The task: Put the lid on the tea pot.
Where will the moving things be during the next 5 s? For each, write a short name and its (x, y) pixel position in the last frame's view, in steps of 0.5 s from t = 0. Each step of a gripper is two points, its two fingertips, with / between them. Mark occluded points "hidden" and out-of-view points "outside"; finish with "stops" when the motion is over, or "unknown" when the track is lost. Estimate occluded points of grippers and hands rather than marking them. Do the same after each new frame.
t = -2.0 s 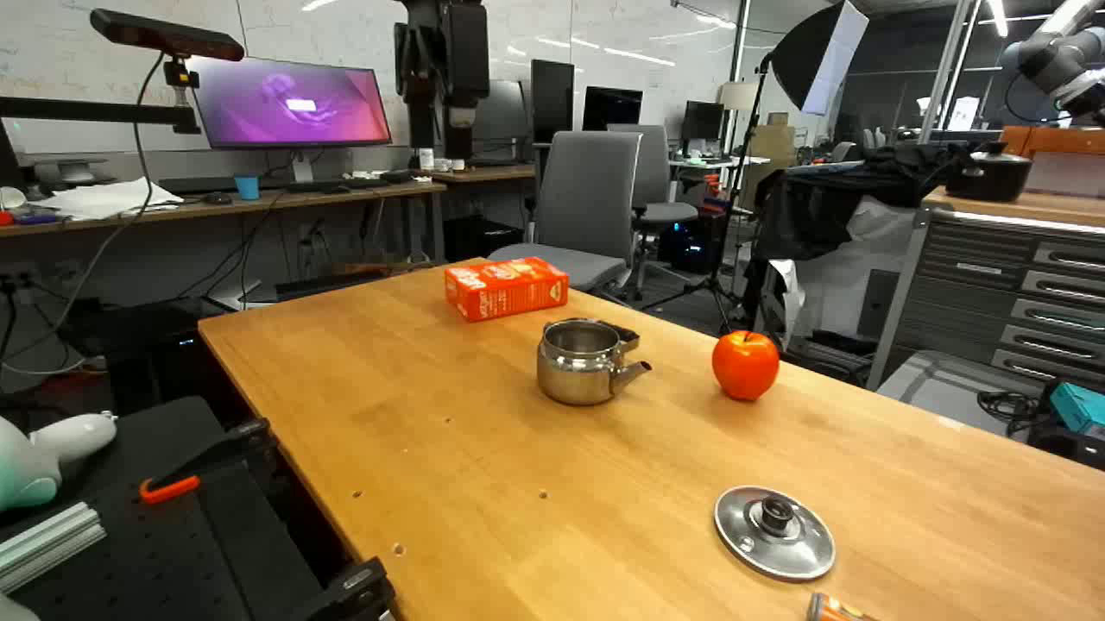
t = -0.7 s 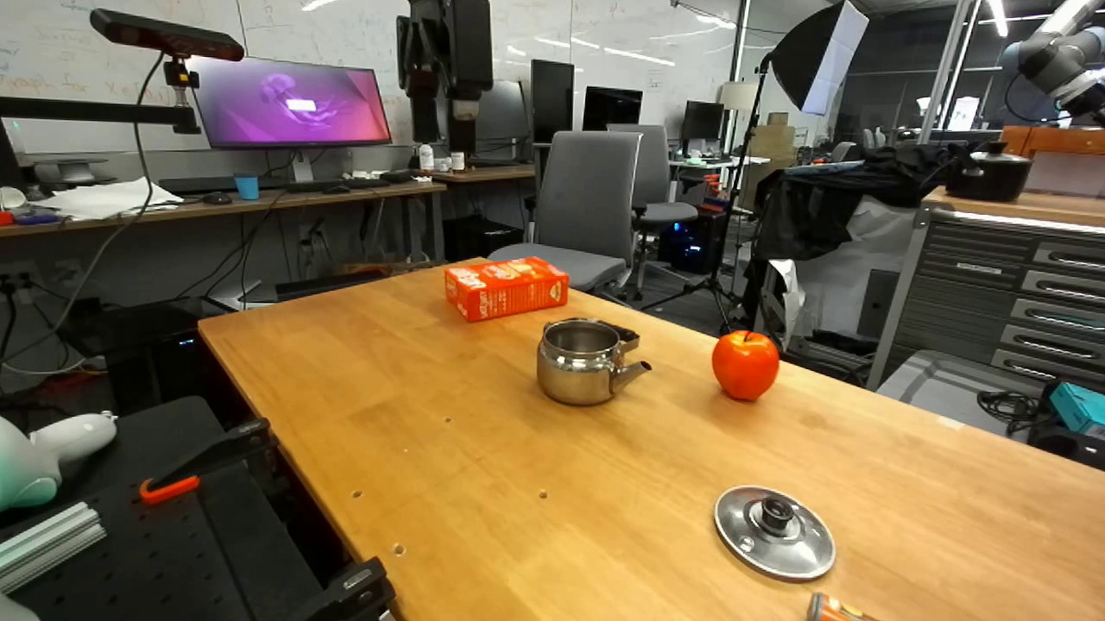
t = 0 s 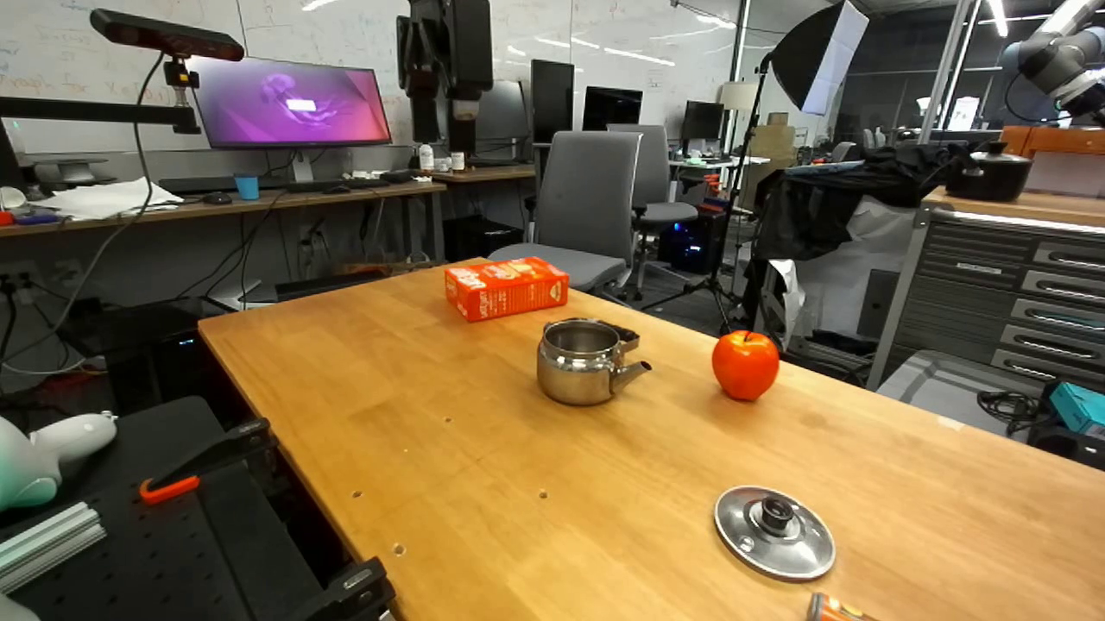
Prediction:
gripper: (464, 151)/(428, 143) (464, 151)/(428, 143) (464, 151)/(428, 143) (466, 154)/(430, 146) (546, 155)/(502, 150) (639, 176)/(585, 168) (736, 213)/(668, 198) (811, 272)/(737, 242) (835, 347)/(762, 302) (828, 402)/(762, 348) (809, 474)/(749, 410)

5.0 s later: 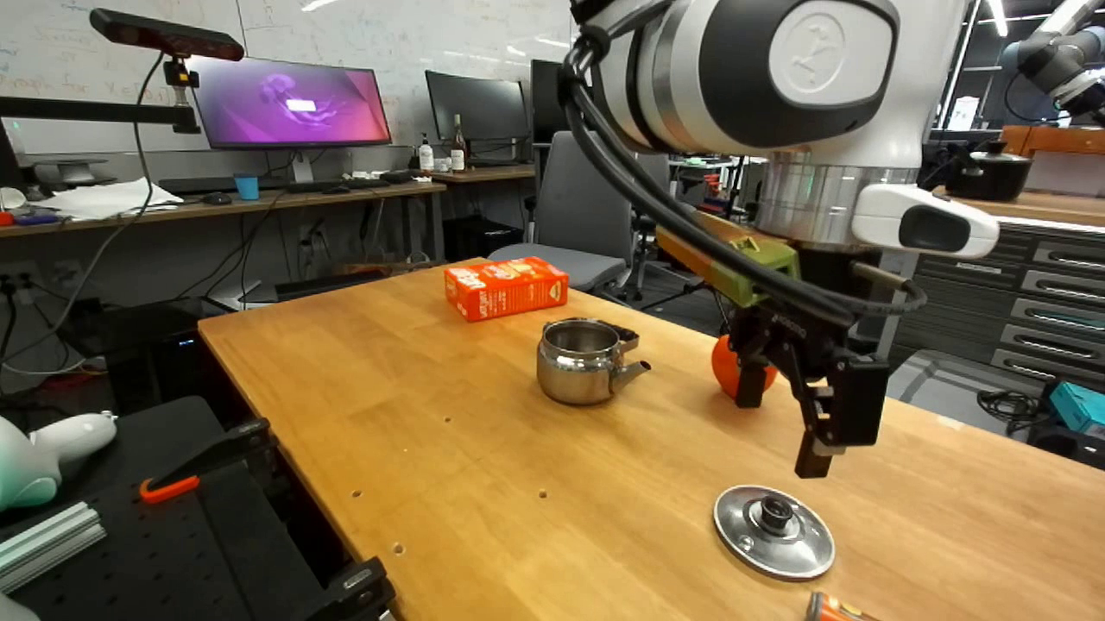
round steel lid with black knob: (773, 531) (773, 531) (773, 531) (773, 531) (773, 531) (773, 531) (773, 528) (772, 523) (770, 519) (762, 467) (735, 410)
gripper: (809, 474)/(749, 410) (819, 505)/(757, 436) (822, 529)/(759, 456) (827, 551)/(764, 475) (839, 555)/(775, 479) (828, 550)/(764, 477) (800, 538)/(751, 482) (780, 528)/(762, 507) (781, 526)/(762, 504) (774, 470)/(755, 453) (747, 408)/(729, 395)

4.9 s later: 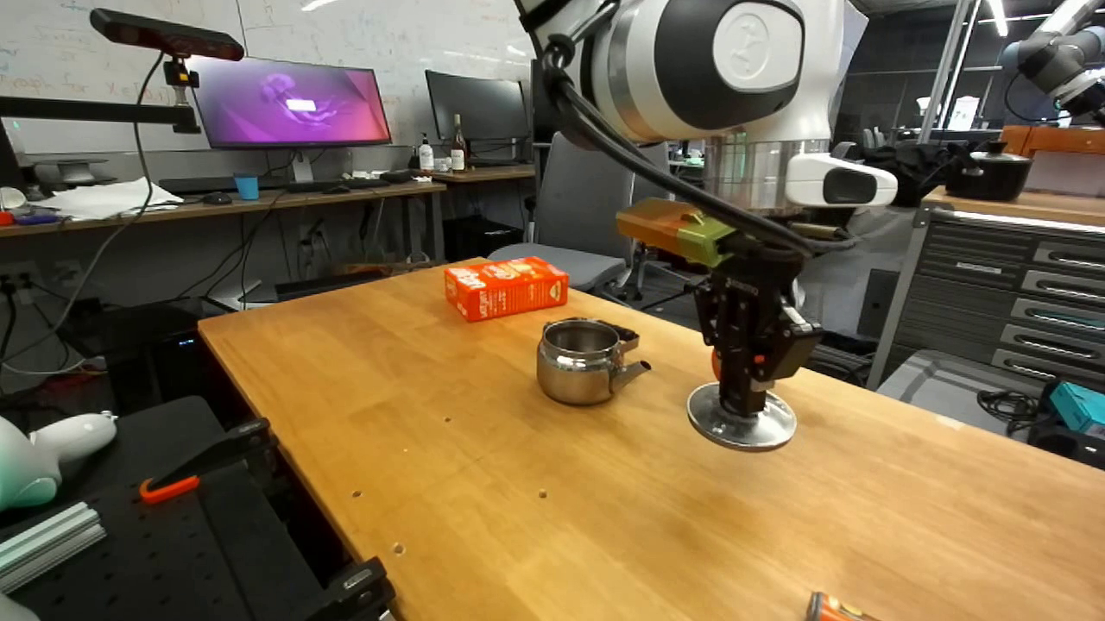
round steel lid with black knob: (742, 416) (688, 377) (623, 338) (579, 321) (572, 315) (580, 317) (583, 331) (576, 327) (572, 319) (571, 301) (569, 310)
gripper: (752, 413)/(733, 400) (702, 374)/(685, 363) (632, 331)/(617, 322) (580, 312)/(566, 305) (579, 309)/(566, 302) (587, 311)/(574, 304) (591, 327)/(579, 319) (583, 324)/(571, 317) (576, 314)/(564, 308) (578, 294)/(566, 288) (575, 304)/(562, 299)

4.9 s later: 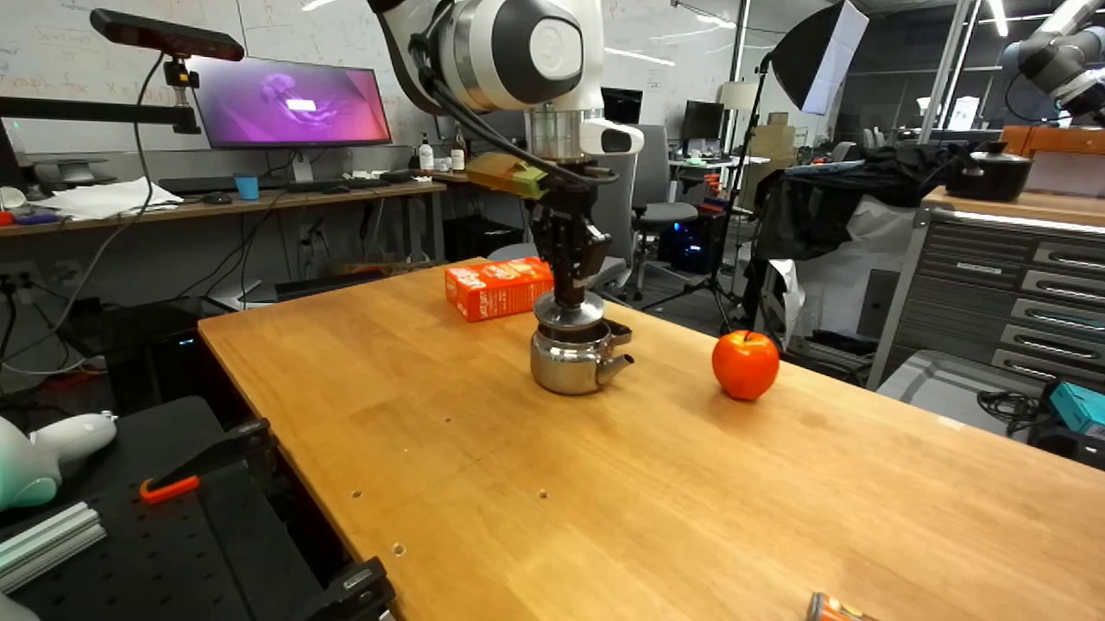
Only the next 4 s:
gripper: (576, 302)/(563, 296) (572, 315)/(560, 309) (574, 315)/(562, 309) (582, 319)/(570, 313) (587, 323)/(567, 313) (592, 308)/(550, 291) (578, 271)/(531, 258) (552, 264)/(505, 251) (535, 271)/(490, 256)

